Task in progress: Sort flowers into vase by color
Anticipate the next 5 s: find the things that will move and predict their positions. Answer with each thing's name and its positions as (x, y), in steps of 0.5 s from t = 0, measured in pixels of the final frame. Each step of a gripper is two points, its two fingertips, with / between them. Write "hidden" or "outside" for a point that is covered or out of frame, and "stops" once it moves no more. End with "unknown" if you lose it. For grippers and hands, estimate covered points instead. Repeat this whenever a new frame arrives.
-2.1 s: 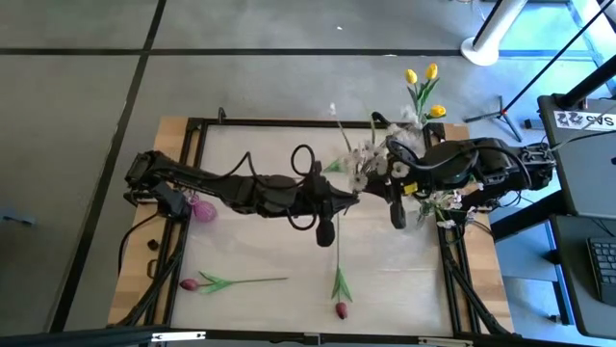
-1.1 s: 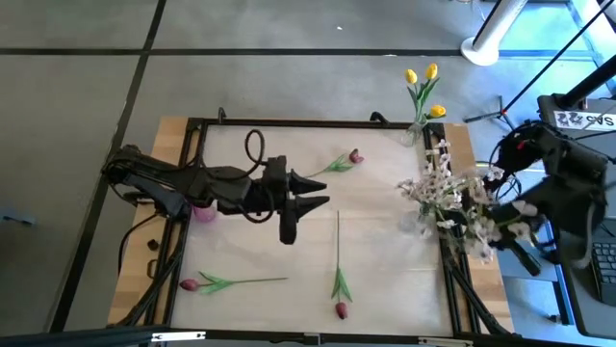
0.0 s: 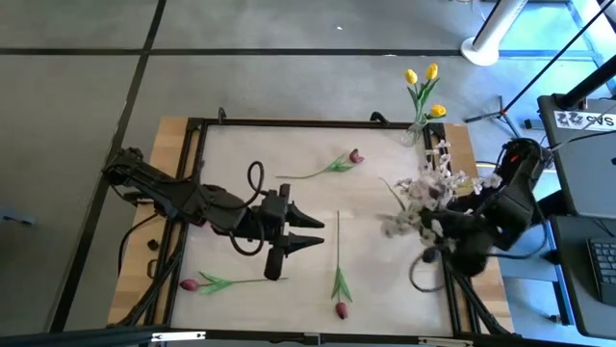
white flower sprig: (419, 215) (429, 218) (428, 207) (426, 198) (425, 195) (424, 193) (436, 183) (436, 189) (440, 195) (439, 193) (454, 188)
robot's right gripper: (400, 219)/(400, 218) (419, 225)/(419, 225) (428, 210)/(428, 209) (420, 210)/(420, 209) (418, 212)/(418, 210) (422, 207)/(422, 207) (425, 196)/(425, 195) (425, 204)/(425, 204) (422, 208)/(422, 207) (426, 205)/(426, 205) (431, 205)/(431, 204)

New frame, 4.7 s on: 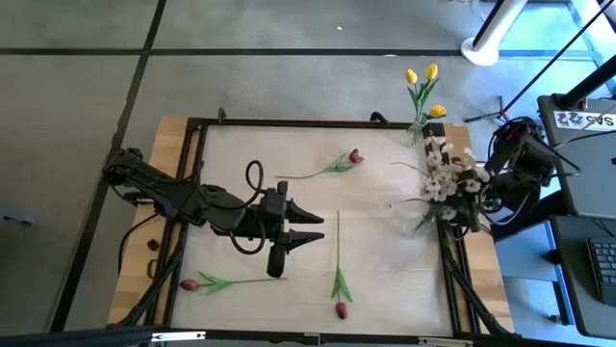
white flower sprig: (438, 191) (462, 186) (479, 210) (461, 210) (448, 209) (438, 209) (441, 198) (445, 198) (443, 197) (435, 197) (425, 199)
robot's right gripper: (428, 203)/(428, 202) (436, 205)/(436, 205) (466, 245)/(466, 245) (443, 224)/(443, 224) (435, 218)/(435, 218) (427, 219)/(426, 219) (432, 210)/(432, 210) (441, 214)/(441, 214) (431, 212)/(431, 212) (422, 212)/(422, 211) (419, 212)/(419, 211)

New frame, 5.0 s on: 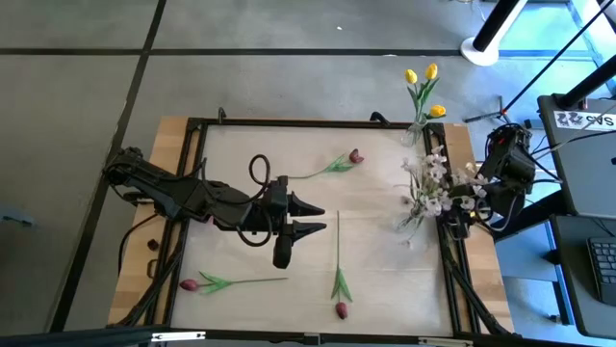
white flower sprig: (424, 200) (430, 200) (442, 215) (439, 214) (446, 207) (450, 203) (452, 200) (454, 198) (457, 192) (461, 181) (465, 169)
robot's left gripper: (324, 213)/(325, 225) (324, 213)/(325, 225) (323, 214)/(324, 227) (323, 214)/(324, 227) (323, 214)/(324, 227) (329, 213)/(331, 225) (355, 193)/(359, 203) (358, 187)/(362, 196) (363, 187)/(368, 195) (361, 167)/(366, 174) (345, 160)/(349, 164)
robot's right gripper: (420, 212)/(419, 211) (422, 217)/(421, 214) (429, 228)/(423, 211) (433, 229)/(425, 208) (442, 222)/(435, 203) (452, 220)/(446, 207) (455, 212)/(449, 196) (457, 214)/(449, 197) (467, 204)/(456, 186) (479, 169)/(465, 152) (480, 158)/(467, 140)

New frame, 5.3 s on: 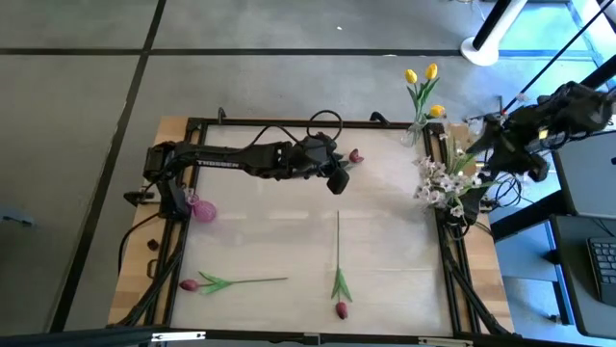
dark red tulip: (330, 168) (330, 168) (330, 168) (330, 168) (330, 168) (330, 168) (330, 168) (329, 169) (319, 158) (284, 114) (227, 114)
robot's left gripper: (343, 157)/(348, 163) (343, 160)/(348, 165) (346, 165)/(350, 171) (361, 170)/(365, 176) (358, 163)/(362, 170) (346, 148)/(351, 153) (334, 156)/(339, 166) (329, 168)/(333, 174) (333, 157)/(333, 158) (269, 115)/(269, 115) (218, 115)/(218, 115)
robot's right gripper: (478, 173)/(464, 156) (495, 211)/(477, 201) (515, 179)/(488, 169) (493, 200)/(476, 187) (483, 193)/(482, 192) (504, 165)/(498, 161) (562, 124)/(535, 100) (554, 131)/(527, 104) (544, 139)/(522, 110) (527, 119)/(512, 91) (508, 105)/(496, 82)

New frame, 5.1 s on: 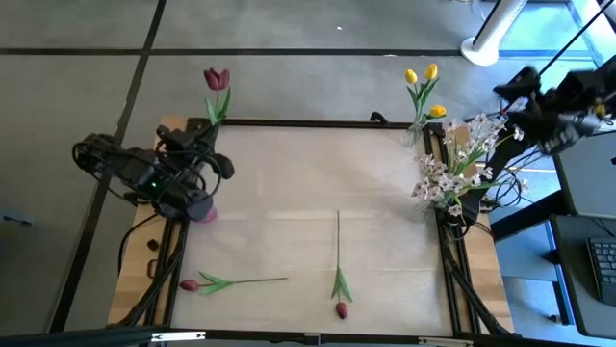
dark red tulip: (216, 114) (212, 128) (213, 147) (230, 179) (263, 194) (289, 186) (304, 187) (302, 201) (271, 200) (217, 183) (195, 169)
robot's left gripper: (218, 122)/(218, 122) (220, 153)/(220, 153) (214, 153)/(214, 154) (226, 199)/(226, 199) (277, 213)/(277, 214) (303, 205)/(303, 206) (309, 206)/(309, 211) (307, 216)/(306, 222) (286, 219)/(286, 219) (211, 188)/(211, 188) (197, 172)/(197, 172)
robot's right gripper: (502, 117)/(490, 93) (472, 176)/(463, 144) (438, 208)/(435, 172) (412, 238)/(408, 200) (324, 249)/(329, 221) (298, 224)/(301, 207) (296, 214)/(296, 214) (299, 229)/(299, 229) (304, 244)/(306, 232) (313, 233)/(321, 218) (318, 216)/(329, 204)

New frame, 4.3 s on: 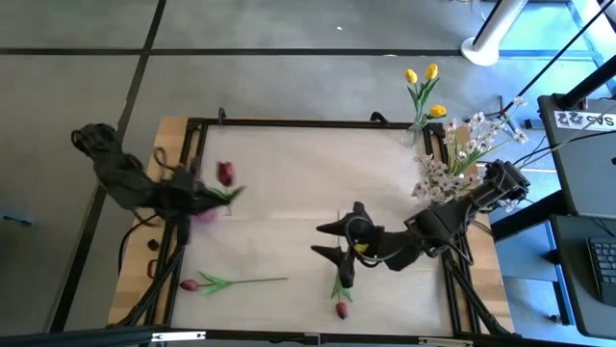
dark red tulip: (225, 189) (204, 174) (183, 160) (181, 160) (188, 173) (184, 181) (183, 185) (183, 188) (183, 195) (185, 200) (186, 200)
robot's left gripper: (234, 202)/(234, 202) (197, 169)/(197, 169) (180, 170)/(180, 170) (187, 174)/(187, 174) (191, 183)/(190, 185) (187, 189)/(185, 194) (171, 201)/(167, 208) (182, 195)/(182, 203) (181, 202)/(179, 211) (188, 202)/(186, 212) (194, 192)/(193, 201)
robot's right gripper: (310, 245)/(316, 228) (317, 220)/(327, 207) (321, 215)/(332, 204) (321, 214)/(332, 204) (317, 226)/(327, 216) (319, 223)/(330, 211) (320, 226)/(334, 211) (321, 231)/(334, 214) (323, 240)/(334, 223) stops

